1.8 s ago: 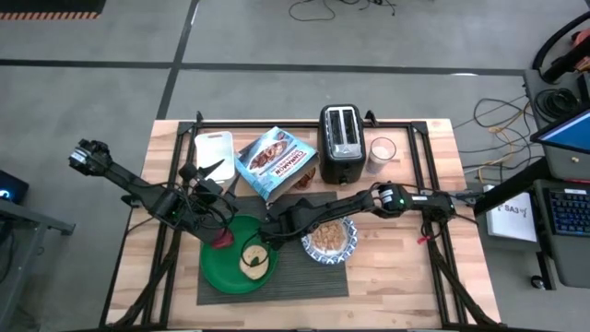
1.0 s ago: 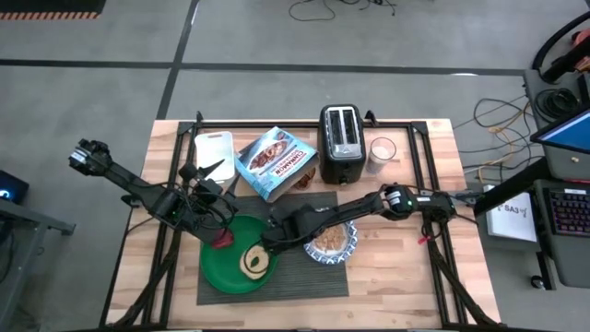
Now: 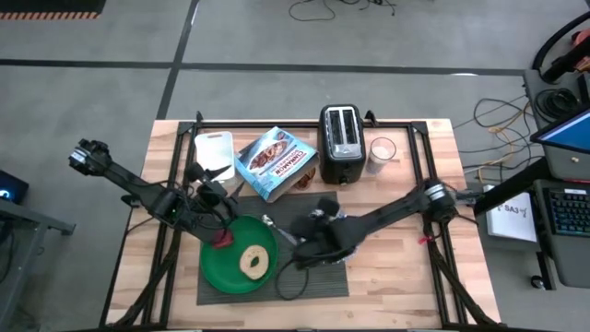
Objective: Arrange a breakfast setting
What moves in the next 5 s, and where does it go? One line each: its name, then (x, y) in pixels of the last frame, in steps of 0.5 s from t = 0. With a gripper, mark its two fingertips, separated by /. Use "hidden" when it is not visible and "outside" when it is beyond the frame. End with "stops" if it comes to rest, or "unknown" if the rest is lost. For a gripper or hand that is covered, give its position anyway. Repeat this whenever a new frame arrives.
robot's left gripper: (232, 166)/(244, 179) (248, 201)/(252, 218) (282, 224)/(285, 243) (292, 235)/(291, 249) (289, 232)/(287, 242) (291, 231)/(289, 241) (290, 233)/(289, 238) (291, 235)/(291, 235) stops
robot's right gripper: (304, 221)/(304, 221) (322, 220)/(322, 220) (339, 207)/(339, 207) (346, 204)/(346, 204) stops

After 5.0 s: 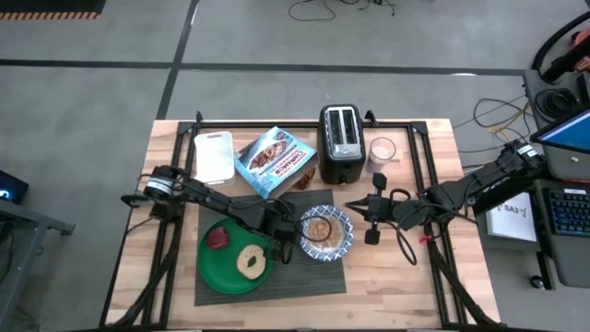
green plate: (236, 255) (236, 255) (236, 256) (235, 256) (234, 257) (233, 258) (232, 260) (231, 262) stops
bagel half: (252, 262) (252, 262) (251, 263) (250, 264) (249, 265) (248, 266) (247, 268) stops
robot's left gripper: (288, 233)/(288, 233) (287, 239)/(287, 239) (289, 239)/(289, 239) (279, 233)/(279, 233) (272, 224)/(272, 224) (266, 223)/(266, 223) (273, 224)/(273, 224) (267, 233)/(267, 233) (274, 224)/(274, 224) (264, 230)/(264, 230) (263, 222)/(261, 229)

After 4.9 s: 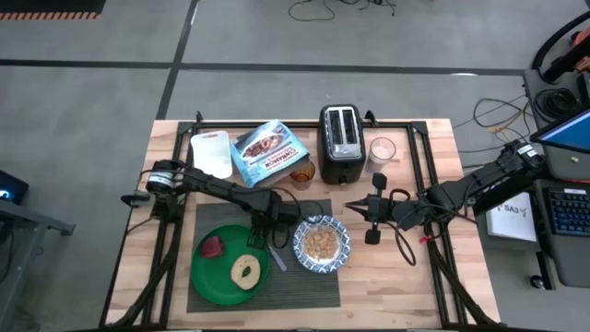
spoon with lavender handle: (274, 249) (277, 248) (280, 247) (287, 246) stops
robot's left gripper: (264, 223)/(262, 229) (261, 222)/(259, 229) (263, 227)/(263, 227) (278, 226)/(278, 226) (284, 229)/(284, 229) (271, 231)/(271, 231) (280, 222)/(280, 222) (281, 218)/(281, 218) (272, 206)/(272, 207) (246, 181)/(246, 181) (230, 175)/(230, 175)
robot's right gripper: (346, 205)/(346, 205) (346, 205)/(346, 205) (346, 205)/(346, 205) (346, 205)/(346, 205) (346, 205)/(346, 205) (346, 205)/(346, 205) (346, 205)/(346, 205) (345, 206)/(345, 206) (355, 195)/(355, 195) (355, 182)/(355, 182) (361, 180)/(361, 180)

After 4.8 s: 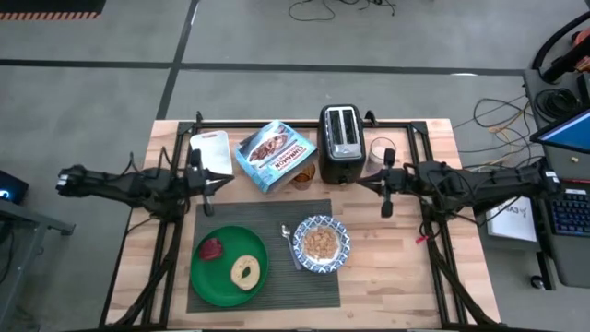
blue cereal box: (275, 156) (275, 156) (275, 156) (275, 156) (275, 156) (276, 154) (272, 142) (261, 134) (254, 133) stops
robot's left gripper: (235, 176)/(235, 176) (224, 174)/(224, 174) (221, 170)/(221, 170) (252, 180)/(252, 181) (255, 175)/(261, 190) (262, 173)/(267, 181) (259, 150)/(259, 150) (248, 151)/(248, 152) (242, 151)/(249, 153) (235, 156)/(248, 162) (224, 163)/(234, 174)
robot's right gripper: (357, 180)/(357, 180) (370, 180)/(370, 180) (377, 170)/(377, 170) (366, 169)/(366, 168) (364, 171)/(364, 171) (364, 171)/(364, 171) (364, 171)/(364, 171) (364, 172)/(364, 172) stops

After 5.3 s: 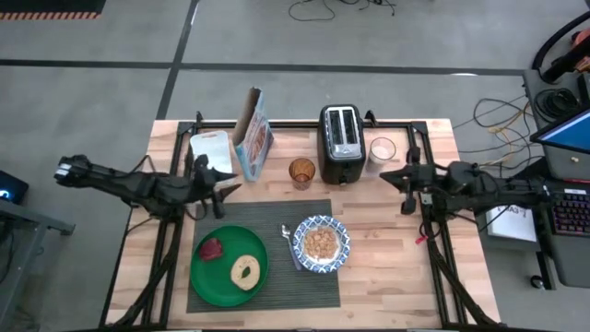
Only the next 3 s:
robot's left gripper: (238, 175)/(242, 183) (233, 183)/(233, 183) (235, 191)/(235, 191) stops
robot's right gripper: (377, 176)/(377, 176) (380, 185)/(380, 185) (376, 195)/(376, 195) (374, 181)/(374, 181) stops

